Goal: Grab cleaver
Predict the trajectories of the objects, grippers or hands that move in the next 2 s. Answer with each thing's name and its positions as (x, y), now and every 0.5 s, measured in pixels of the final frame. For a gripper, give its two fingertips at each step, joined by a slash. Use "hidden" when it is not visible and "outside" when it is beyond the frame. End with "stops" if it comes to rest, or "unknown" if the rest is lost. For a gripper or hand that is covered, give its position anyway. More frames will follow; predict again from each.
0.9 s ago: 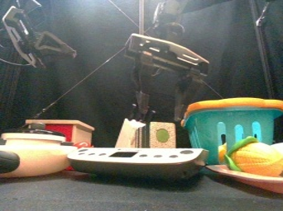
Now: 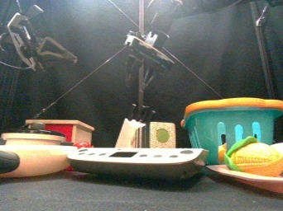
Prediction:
right gripper: (129, 87)/(142, 90) (126, 98)/(137, 101) (129, 105)/(139, 108) (131, 109)/(138, 111) (132, 114)/(136, 114)

